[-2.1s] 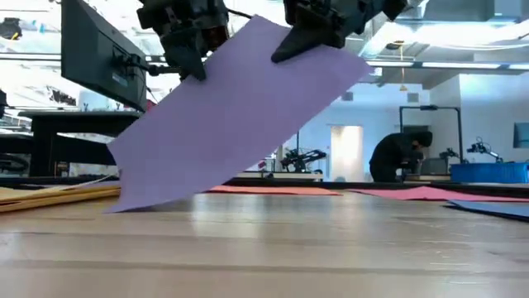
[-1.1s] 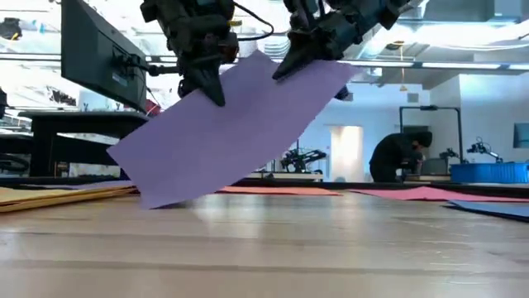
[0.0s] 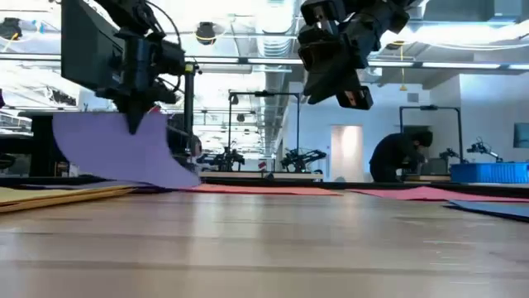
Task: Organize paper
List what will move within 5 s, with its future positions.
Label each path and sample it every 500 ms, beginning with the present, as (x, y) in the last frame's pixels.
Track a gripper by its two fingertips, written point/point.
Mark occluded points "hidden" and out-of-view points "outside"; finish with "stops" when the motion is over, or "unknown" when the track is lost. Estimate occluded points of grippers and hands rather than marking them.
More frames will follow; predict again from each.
purple paper sheet: (121, 150) (112, 154) (105, 163) (107, 160) (106, 160) (102, 162) (101, 164) (103, 167) (105, 174) (107, 180) (109, 180)
left gripper: (132, 134)/(134, 132) (128, 140)/(129, 137) (121, 161)/(123, 158) (124, 153)/(125, 151) (122, 148)/(124, 146) (120, 149)/(122, 146) (119, 147)/(121, 144) (119, 149)/(123, 146) (116, 163)/(126, 161) (112, 178)/(129, 176) (118, 187)/(127, 186)
right gripper: (309, 103)/(304, 94) (310, 107)/(304, 98) (310, 107)/(303, 98) (309, 107)/(303, 99) (308, 107)/(303, 98) (308, 107)/(303, 98) (308, 107)/(303, 98) (307, 106)/(301, 97) (303, 105)/(297, 96) stops

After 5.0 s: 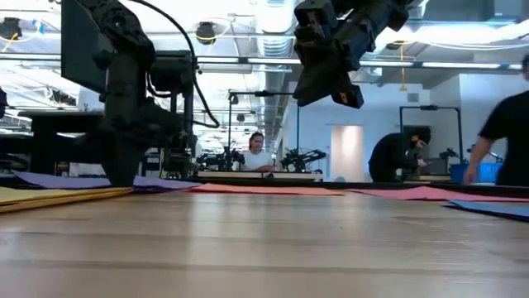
left gripper: (118, 187)/(127, 186) (140, 190)/(147, 189) (174, 168)/(181, 166) (170, 189)/(176, 188) (170, 187)/(176, 187) (171, 179)/(178, 179) (179, 170)/(185, 169) (195, 159)/(199, 157) (190, 186)/(194, 185) (184, 185)/(188, 183) (195, 159)/(199, 157)
right gripper: (299, 106)/(293, 97) (300, 106)/(293, 98) (300, 106)/(293, 98) (300, 106)/(294, 98) (300, 106)/(294, 97) (300, 105)/(294, 97) (300, 106)/(294, 98) (299, 111)/(293, 103) (296, 114)/(289, 108) (296, 114)/(289, 108) (295, 102)/(290, 96)

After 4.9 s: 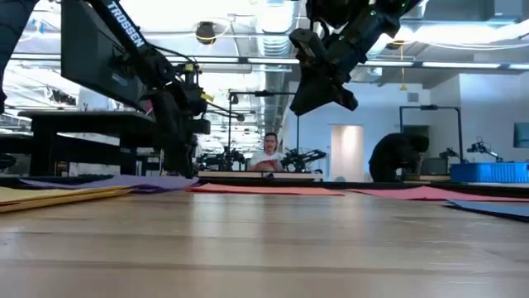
left gripper: (188, 179)/(193, 177) (219, 79)/(222, 77) outside outside outside (184, 16)/(187, 12) (156, 34)/(158, 30) (135, 54)/(137, 50) (141, 81)/(141, 78) stops
right gripper: (296, 115)/(290, 108) (291, 52)/(288, 48) (353, 60)/(352, 55) (414, 67)/(415, 62) (419, 100)/(420, 95) (417, 108)/(417, 103) stops

